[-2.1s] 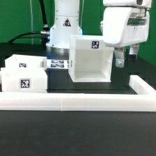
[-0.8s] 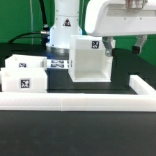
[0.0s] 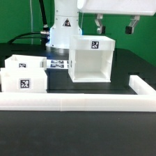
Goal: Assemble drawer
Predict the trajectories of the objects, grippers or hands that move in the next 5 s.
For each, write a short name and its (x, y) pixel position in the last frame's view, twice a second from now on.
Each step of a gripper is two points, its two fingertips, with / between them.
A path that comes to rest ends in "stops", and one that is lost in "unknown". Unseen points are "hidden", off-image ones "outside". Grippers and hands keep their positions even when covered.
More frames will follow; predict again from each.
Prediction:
white open-front drawer housing: (91, 58) (91, 58) (91, 58) (91, 58) (91, 59) (90, 59) (90, 63) (94, 67) (98, 69) (102, 70) (102, 69)
gripper: (104, 33)/(126, 33) (101, 34)/(123, 34) (93, 38)/(114, 39) (96, 45)/(116, 45) (104, 45)/(109, 45) (106, 45)/(107, 45) (107, 48)/(109, 48) (113, 52)/(114, 52) (122, 56)/(124, 55) (124, 55)/(125, 55) (126, 56)/(127, 56)

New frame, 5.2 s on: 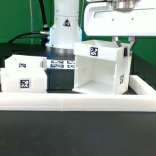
white open-front drawer housing: (102, 69) (110, 68) (117, 70) (122, 72) (124, 73) (126, 74) stops
gripper: (124, 55)/(125, 55) (127, 54)/(129, 54) (127, 54)/(128, 54) (132, 58)/(133, 59) (135, 62)/(136, 62) (132, 59)/(139, 61) (115, 45)/(137, 46) (111, 45)/(136, 45) (93, 43)/(123, 39) (76, 45)/(103, 40) (50, 47)/(77, 43)

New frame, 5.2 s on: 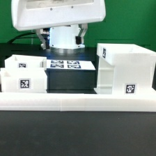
white drawer tray with knob: (24, 81) (24, 81) (24, 81) (24, 82) (25, 82) (25, 82) (28, 81) (33, 77) (40, 75) (49, 76) (58, 78)
gripper: (50, 48)/(77, 44) (33, 60)/(58, 58) (27, 67)/(52, 64) (25, 79)/(49, 77) (27, 83)/(49, 80) (39, 82)/(43, 82) (40, 82)/(42, 82) (51, 74)/(52, 74) (49, 73)/(50, 73) (55, 73)/(55, 72) (54, 74)/(54, 74)

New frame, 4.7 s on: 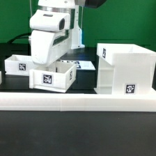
white drawer tray with knob: (53, 76) (61, 79) (66, 81) (72, 85) (75, 86) (82, 87) (86, 87) (89, 88) stops
gripper: (53, 73)/(54, 73) (57, 75)/(57, 74) (58, 77)/(58, 77) (63, 82)/(63, 81) (66, 82)/(66, 82) (70, 83)/(70, 82) (75, 84)/(75, 83) (77, 84)/(77, 84) stops

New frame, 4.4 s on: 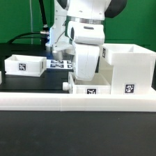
white drawer tray with knob: (88, 88) (89, 88) (89, 88) (89, 88) (88, 88) (89, 88) (93, 88) stops
gripper: (77, 85)/(77, 84) (77, 85)/(77, 85) (77, 86)/(77, 85) (75, 85)/(75, 85) (75, 85)/(75, 84) (76, 84)/(76, 84) (81, 85)/(80, 84) (81, 84)/(80, 84) (83, 85)/(83, 85) (81, 85)/(81, 80) (81, 76)/(81, 68)

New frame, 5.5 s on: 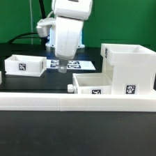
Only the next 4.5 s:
white drawer tray with knob: (94, 89) (94, 89) (94, 89) (94, 89) (94, 89) (100, 89) (109, 88) (115, 88) (121, 88) (123, 88)
gripper: (63, 70)/(63, 61) (49, 79)/(50, 69) (49, 82)/(48, 74) (53, 88)/(52, 80) (73, 91)/(68, 82) (76, 91)/(72, 83) (90, 91)/(84, 82) (98, 93)/(92, 84) (99, 94)/(92, 84) (97, 95)/(89, 83)

